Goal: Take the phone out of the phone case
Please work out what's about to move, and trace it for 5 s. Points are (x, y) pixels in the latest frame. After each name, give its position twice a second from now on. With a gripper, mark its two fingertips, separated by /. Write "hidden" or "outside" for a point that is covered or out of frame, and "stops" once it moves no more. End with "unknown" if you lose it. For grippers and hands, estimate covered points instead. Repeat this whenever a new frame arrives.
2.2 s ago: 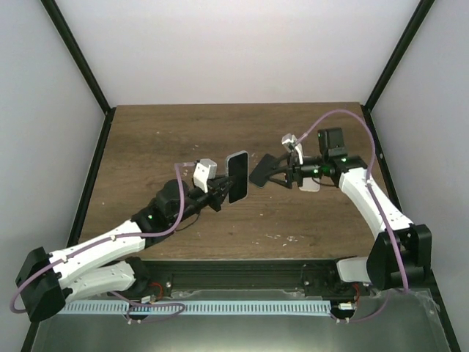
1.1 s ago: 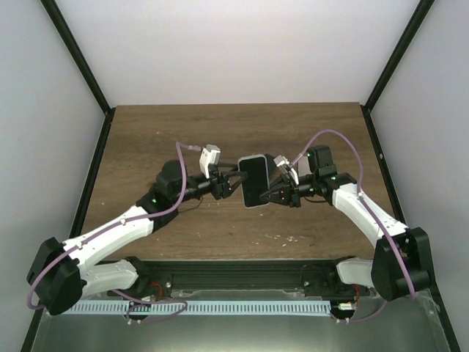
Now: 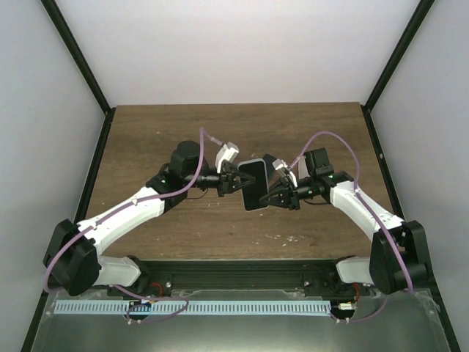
black smartphone: (254, 185) (252, 191) (253, 197) (250, 196) (245, 192) (243, 192) (243, 192) (243, 191) (244, 189) (242, 188) (237, 183)
clear phone case with white ring: (254, 185) (252, 191) (253, 197) (250, 196) (245, 192) (243, 192) (243, 192) (243, 191) (244, 189) (242, 188) (237, 183)
robot's left gripper: (255, 179)/(255, 180) (253, 184)/(253, 185) (255, 192)/(255, 193) (249, 186)/(249, 187) (246, 186)/(246, 187) (244, 185)/(244, 185) (243, 185)/(243, 186) (245, 183)/(244, 183) (244, 180)/(244, 181) (244, 184)/(244, 184) (237, 177)/(237, 178)
robot's right gripper: (260, 201)/(259, 199) (264, 202)/(263, 192) (271, 213)/(271, 202) (268, 208)/(268, 198) (260, 213)/(259, 203) (256, 219)/(255, 210) (256, 219)/(255, 214) (258, 216)/(258, 211) (259, 207)/(259, 204) (253, 201)/(255, 189) (255, 218)/(255, 206)

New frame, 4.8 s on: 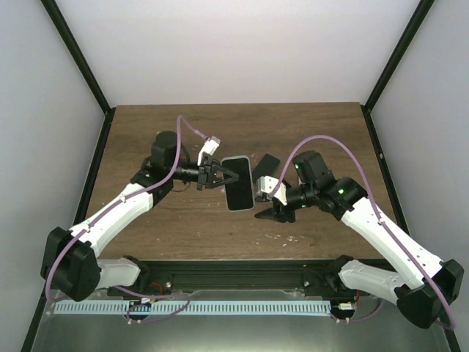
black smartphone: (237, 183) (237, 183) (237, 180) (238, 176) (239, 174) (241, 169) (244, 166) (246, 177) (246, 181) (243, 182) (250, 185)
clear phone case with white ring: (237, 183) (237, 183) (237, 180) (238, 176) (239, 174) (241, 169) (244, 166) (246, 177) (246, 181) (243, 181) (251, 185)
robot's left gripper: (238, 176)/(238, 177) (236, 177)/(236, 177) (237, 174)/(237, 175) (238, 170)/(238, 171) (240, 169)/(240, 170) (242, 166)/(242, 167) (244, 161)/(244, 162) (247, 173)/(247, 174) (247, 176)/(247, 177) (228, 155)/(236, 159) (230, 189)/(242, 197)
robot's right gripper: (256, 216)/(256, 201) (252, 213)/(253, 205) (251, 207)/(252, 202) (253, 199)/(254, 195) (254, 197)/(257, 190) (256, 193)/(260, 184) (257, 184)/(264, 176) (255, 182)/(259, 171) (252, 186)/(252, 183) (250, 185)/(250, 184) (259, 196)/(260, 196)

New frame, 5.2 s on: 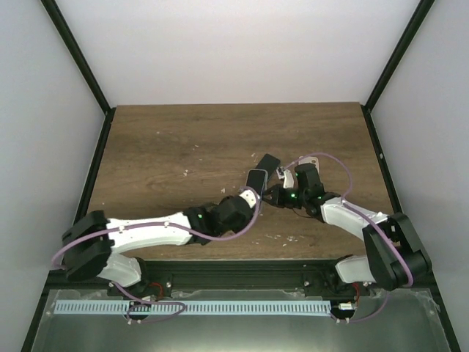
black smartphone: (254, 187) (254, 188) (255, 186) (254, 184) (251, 180) (238, 171) (227, 166) (224, 170) stops
clear phone case with white ring: (254, 187) (254, 188) (255, 186) (255, 184) (255, 180) (266, 171) (279, 163) (287, 160) (292, 159) (296, 152) (291, 162)
robot's left gripper: (240, 202)/(251, 212) (247, 205)/(257, 214) (250, 203)/(258, 210) (243, 200)/(246, 202) (242, 199)/(242, 199) (231, 189)/(231, 189) (221, 181)/(221, 181) (217, 182)/(217, 182) (219, 180)/(223, 184) (218, 175)/(234, 184) (205, 168)/(231, 182)
robot's right gripper: (259, 196)/(260, 196) (259, 198)/(260, 198) (259, 197)/(260, 197) (257, 195)/(257, 196) (255, 190)/(256, 191) (267, 181)/(267, 181) (283, 173)/(284, 174) (294, 169)/(295, 169) (294, 169)/(295, 170) (298, 162)/(299, 162) (300, 165)/(301, 165)

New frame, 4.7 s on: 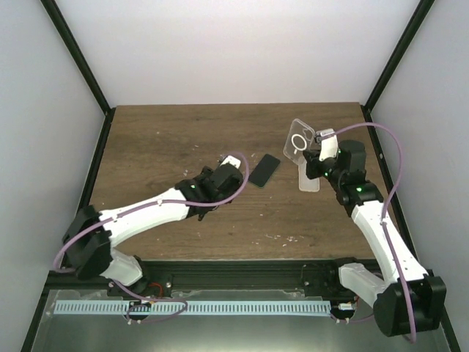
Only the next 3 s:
clear phone case with white ring: (299, 142) (283, 179) (281, 204) (284, 210) stops
robot's left gripper: (213, 172)/(232, 182) (194, 162)/(221, 176) (182, 166)/(208, 179) (183, 166)/(209, 179) (184, 167)/(209, 180) (175, 163)/(204, 174) (158, 159)/(188, 160)
robot's right gripper: (305, 152)/(306, 152) (293, 184)/(294, 183) (292, 210)/(292, 209) (294, 216)/(295, 215) (293, 203)/(297, 202) (298, 164)/(306, 160) (300, 141)/(326, 131)

